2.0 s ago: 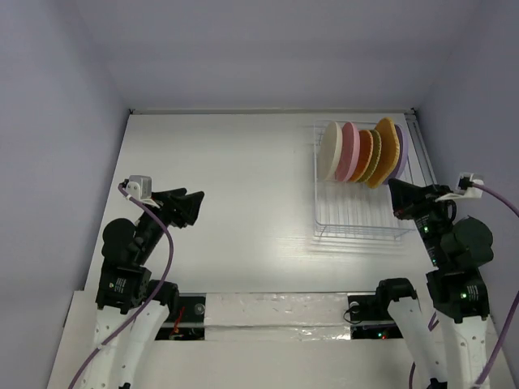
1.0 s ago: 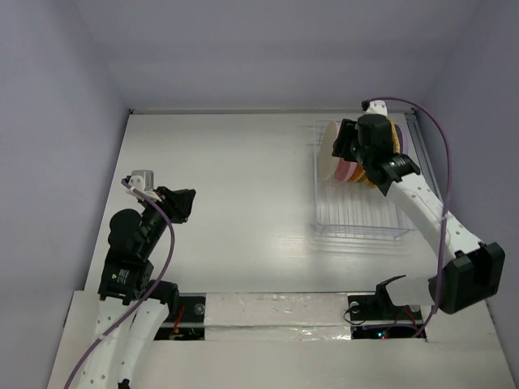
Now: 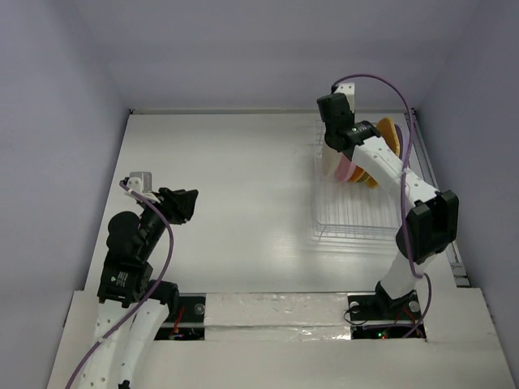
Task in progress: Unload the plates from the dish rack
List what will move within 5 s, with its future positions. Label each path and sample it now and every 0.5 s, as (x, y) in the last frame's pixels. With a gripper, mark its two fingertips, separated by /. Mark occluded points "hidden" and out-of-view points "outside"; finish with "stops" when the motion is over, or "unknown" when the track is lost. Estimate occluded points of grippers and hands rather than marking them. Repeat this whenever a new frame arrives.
cream plate: (332, 146) (288, 133) (239, 150) (207, 177) (194, 187) stops
pink plate: (347, 152) (347, 152) (347, 152) (347, 152) (347, 152) (347, 152) (347, 152) (339, 140) (312, 128) (211, 164) (193, 175)
right gripper: (329, 140)/(334, 138) (304, 137)/(306, 133) (262, 151)/(264, 140) (231, 166)/(236, 142) (290, 157)/(301, 136) (338, 151)/(351, 143) (341, 153)/(349, 150) (342, 147)/(345, 144) (326, 143)/(328, 139) (236, 162)/(236, 157) (220, 170)/(221, 166)

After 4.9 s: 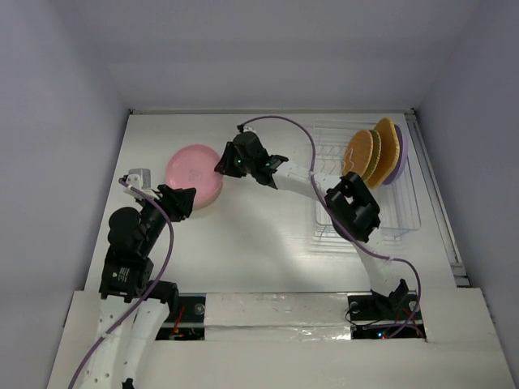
pink plate: (194, 173) (190, 183) stops
round orange woven plate: (358, 156) (358, 156) (358, 156) (358, 156) (361, 152) (360, 139) (317, 131) (271, 184) (255, 207) stops
right gripper: (215, 171)/(216, 168) (240, 165)/(239, 158) (319, 166)/(325, 158) (353, 168)/(362, 164) (358, 168)/(361, 165) (361, 161)/(363, 157) (330, 149)/(329, 145) (286, 192)/(287, 188) (274, 210)/(277, 192) (291, 199)/(291, 182) (335, 176)/(340, 169)

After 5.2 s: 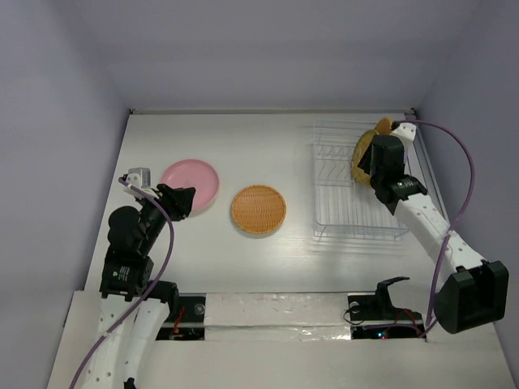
green-rimmed woven plate: (367, 156) (367, 156) (365, 149) (331, 145) (259, 190) (257, 207) (256, 212) stops
right gripper: (358, 166)/(367, 161) (361, 168)/(368, 165) (365, 166)/(367, 163) (342, 168)/(344, 165) (278, 194)/(279, 190) (273, 206)/(277, 198) (283, 199)/(295, 174) (334, 180)/(345, 161) (364, 175)/(376, 163) (369, 176)/(378, 171) (375, 176)/(378, 173)

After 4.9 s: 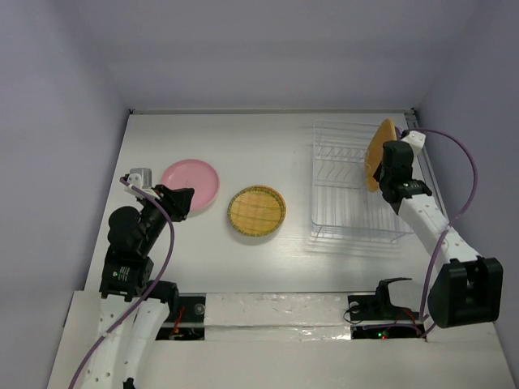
square woven plate: (381, 155) (388, 142) (285, 160) (255, 195) (251, 203) (256, 203) (260, 206) stops
right gripper: (374, 177)/(377, 173) (381, 175)/(383, 171) (302, 176)/(302, 172) (275, 201)/(277, 198) (270, 208)/(272, 205) (274, 208)/(277, 203) (278, 205)/(287, 184) (284, 201)/(298, 173) (361, 168)/(374, 150) (378, 163)/(393, 154) (383, 161)/(395, 156)

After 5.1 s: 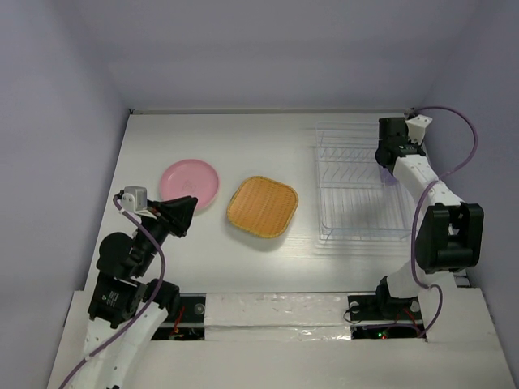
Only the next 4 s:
purple plate: (396, 155) (396, 155) hidden (273, 125) (187, 161) (178, 169) (188, 183) stops
left gripper: (191, 196)/(198, 199) (189, 196)/(196, 199) (188, 196)/(195, 198) (188, 195)/(195, 197) (186, 193)/(194, 195) (186, 192)/(193, 194) (185, 192)/(193, 193) (182, 192)/(198, 193) (177, 188)/(205, 190)
right gripper: (384, 160)/(395, 156) (383, 156)/(387, 153) (364, 148)/(368, 144) (297, 150)/(300, 145) (214, 171)/(215, 167) (201, 178)/(205, 170) (203, 184)/(213, 156) (239, 178)/(245, 157) (347, 174)/(349, 170)

